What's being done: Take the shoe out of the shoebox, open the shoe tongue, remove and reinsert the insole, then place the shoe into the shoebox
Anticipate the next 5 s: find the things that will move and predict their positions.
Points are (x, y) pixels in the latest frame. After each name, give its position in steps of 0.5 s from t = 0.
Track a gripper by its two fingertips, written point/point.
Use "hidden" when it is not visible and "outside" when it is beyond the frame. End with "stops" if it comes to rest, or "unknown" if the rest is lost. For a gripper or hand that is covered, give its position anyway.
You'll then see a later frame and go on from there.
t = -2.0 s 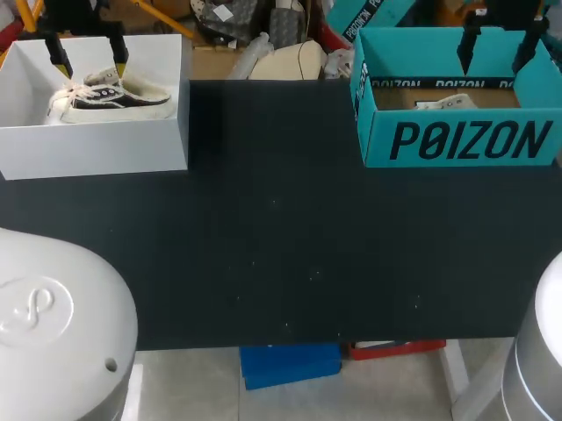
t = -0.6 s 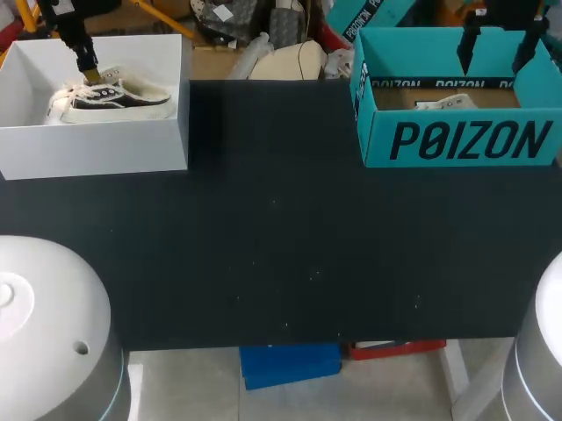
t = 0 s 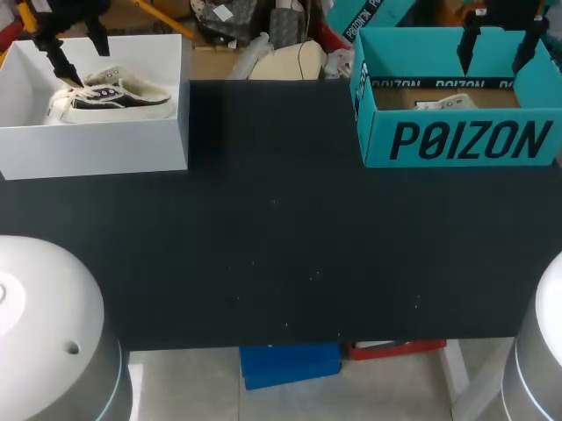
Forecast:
black and white canvas sneaker: (111, 98) (111, 98) (111, 98) (111, 98) (111, 98) (111, 98) (111, 98) (110, 95) (109, 76) (108, 58) (126, 20)
robot's left gripper: (103, 59)/(81, 87) (94, 62)/(70, 88) (98, 68)/(79, 93) (102, 78)/(86, 99) (110, 87)/(96, 107) (108, 100)/(98, 111) (111, 105)/(100, 118) (110, 111)/(102, 122) (109, 113)/(109, 114) (104, 83)/(103, 84) (119, 31)/(118, 32)

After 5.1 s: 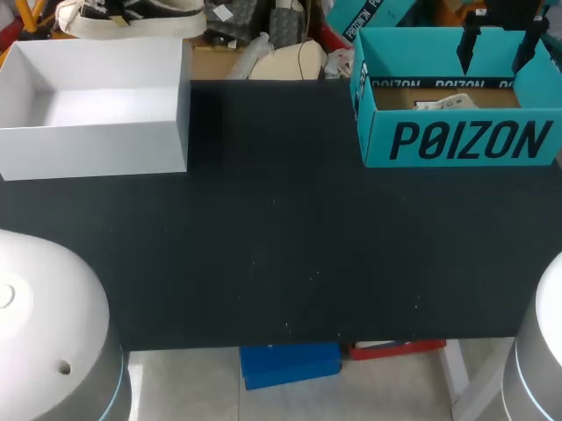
black and white canvas sneaker: (132, 10) (157, 30) (196, 105) (225, 140) (246, 175) (260, 202) (266, 216) stops
robot's left gripper: (126, 23)/(126, 24) (152, 42)/(151, 44) (189, 117)/(189, 118) (223, 155)/(223, 156) (240, 192)/(239, 194) (260, 220)/(260, 222) (267, 233)/(266, 237) (273, 185)/(257, 215) (209, 122)/(191, 158) (168, 125)/(153, 160) (166, 125)/(151, 161)

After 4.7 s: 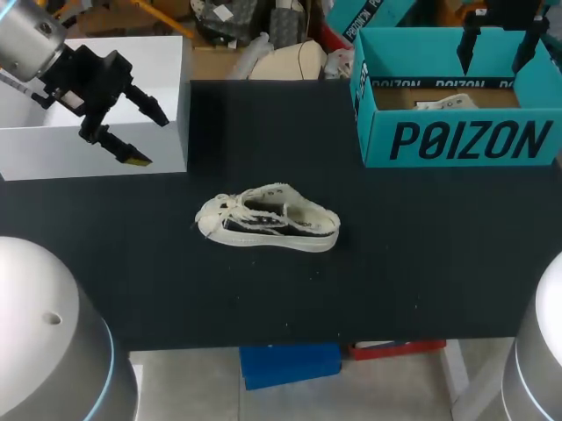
robot's right gripper: (466, 72)/(510, 71) (420, 81)/(461, 74) (398, 108)/(429, 85) (356, 149)/(369, 116) (366, 154)/(366, 119) (329, 211)/(340, 171) (319, 227)/(328, 187) (322, 234)/(330, 196) (319, 236)/(326, 200) (314, 239)/(321, 205) (311, 246)/(318, 212)

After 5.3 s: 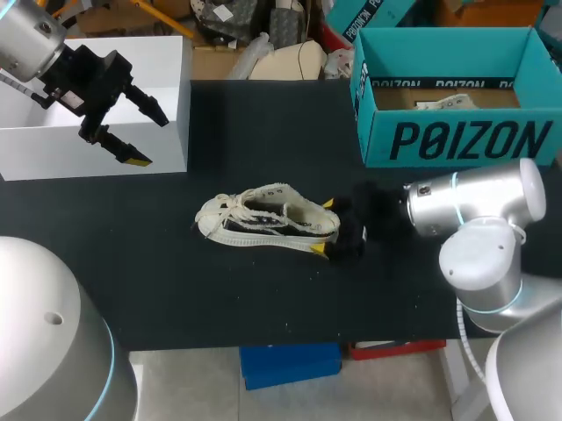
robot's left gripper: (166, 125)/(151, 161) (165, 124)/(151, 160) (188, 137)/(192, 168) (194, 137)/(207, 165) (206, 151)/(237, 173) (212, 168)/(256, 179) (239, 183)/(283, 196) (254, 194)/(294, 212) (252, 201)/(280, 218) (258, 210)/(260, 212) (257, 195)/(258, 196)

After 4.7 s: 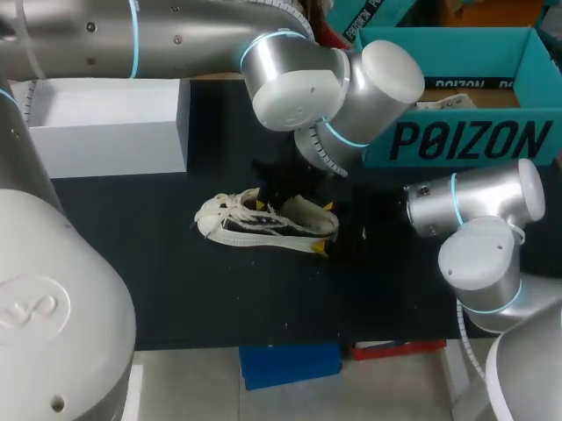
robot's left gripper: (259, 208)/(260, 208) (247, 188)/(247, 189) (207, 191)/(223, 197) (167, 190)/(209, 204) (157, 195)/(198, 210) (199, 176)/(223, 187) (266, 189)/(267, 189) (270, 190)/(270, 190) (258, 191)/(258, 191) (262, 191)/(262, 191) (269, 190)/(269, 190)

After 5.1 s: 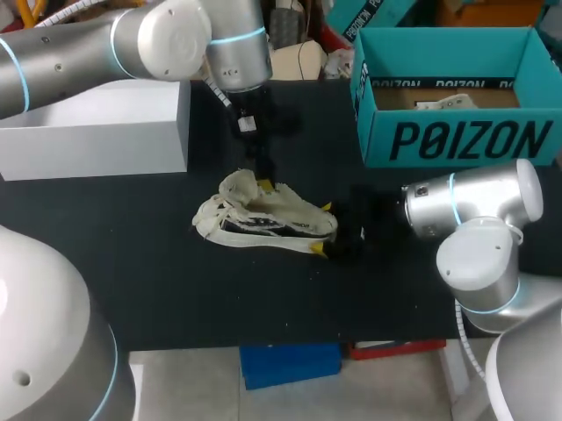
robot's left gripper: (270, 191)/(270, 191) (277, 201)/(277, 201) (281, 217)/(281, 217) (278, 232)/(278, 232) (279, 240)/(279, 240) (282, 235)/(279, 243) (277, 233)/(274, 243) (275, 231)/(274, 245) (274, 223)/(274, 238) (275, 225)/(275, 234) (278, 229)/(278, 232)

